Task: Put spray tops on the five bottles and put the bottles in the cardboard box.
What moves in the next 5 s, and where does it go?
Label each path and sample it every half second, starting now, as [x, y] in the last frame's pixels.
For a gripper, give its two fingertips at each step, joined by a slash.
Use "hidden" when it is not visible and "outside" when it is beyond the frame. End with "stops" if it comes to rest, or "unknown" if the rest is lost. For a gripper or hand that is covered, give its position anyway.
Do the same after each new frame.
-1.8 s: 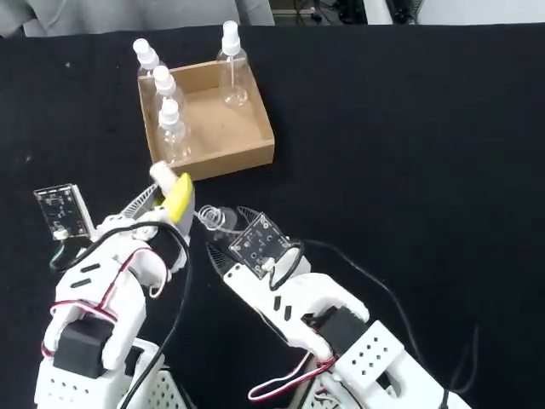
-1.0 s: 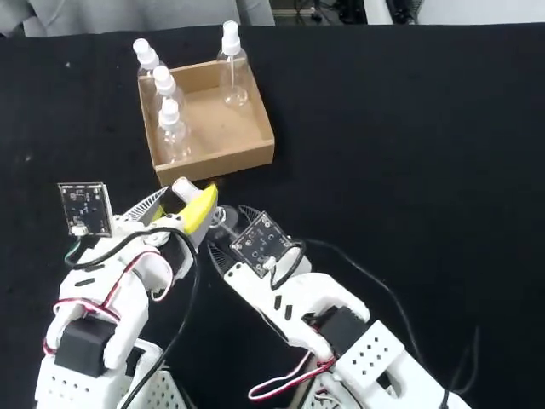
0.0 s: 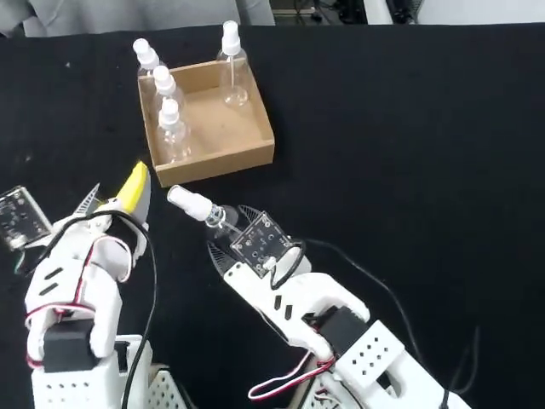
white spray top: [192, 204] [193, 197] [204, 196] [201, 199] [212, 206] [225, 209] [235, 204] [270, 183] [280, 152] [255, 87] [247, 84]
clear plastic bottle: [238, 233] [235, 232] [235, 232] [234, 232] [233, 231] [236, 231] [242, 231] [274, 221] [280, 191] [260, 130] [252, 125]
left gripper: [100, 183]/[141, 162] [120, 187]/[161, 169] [143, 187]/[187, 177] [145, 189]/[183, 181] [163, 193]/[200, 191] [157, 190]/[194, 188] [132, 182]/[169, 177] [104, 200]/[138, 188] [104, 205]/[136, 193] [99, 204]/[131, 192] [96, 205]/[128, 192]
right gripper: [208, 241]/[238, 205] [205, 236]/[236, 200] [204, 234]/[236, 199] [204, 234]/[236, 199] [205, 234]/[237, 198] [211, 231]/[244, 198] [219, 227]/[254, 199] [252, 211]/[290, 191] [255, 179]/[299, 155] [235, 123]/[276, 104] [229, 117]/[269, 101]

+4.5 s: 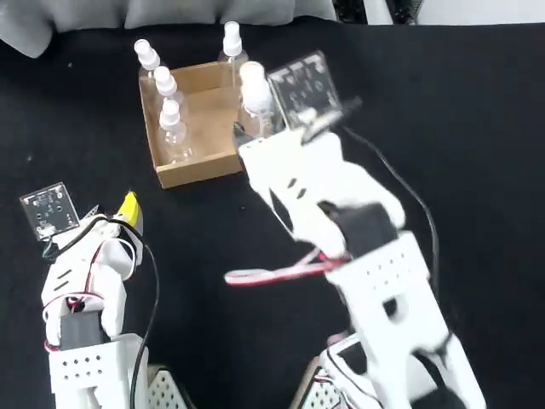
white spray top: [255, 87] [247, 84] [240, 80] [232, 77] [232, 80] [231, 83] [236, 85] [240, 86] stops
clear plastic bottle: [260, 130] [252, 125] [245, 120] [238, 115] [238, 117] [238, 119] [240, 122] stops
right gripper: [235, 123]/[276, 104] [229, 117]/[269, 101] [224, 112]/[262, 98] [218, 107]/[255, 95] [217, 109]/[254, 97] [217, 111]/[253, 99] [218, 113]/[256, 101] [220, 113]/[259, 101] [221, 115]/[261, 102] [225, 120]/[265, 106] [230, 127]/[270, 111]

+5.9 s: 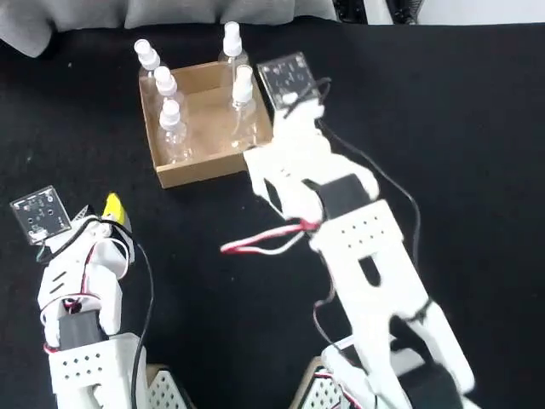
left gripper: [89, 204]/[112, 193] [89, 204]/[109, 194] [90, 204]/[109, 194] [91, 204]/[110, 194] [103, 203]/[117, 197] [118, 202]/[127, 200] [125, 219]/[133, 219] [131, 235]/[140, 237] [136, 249]/[145, 252] stops
right gripper: [248, 147]/[288, 128] [283, 165]/[318, 156] [305, 177]/[330, 171] [327, 188]/[342, 185] [327, 205]/[339, 204] [323, 224]/[332, 223] [325, 244]/[334, 242] [326, 264]/[336, 262] [328, 279]/[337, 277] stops

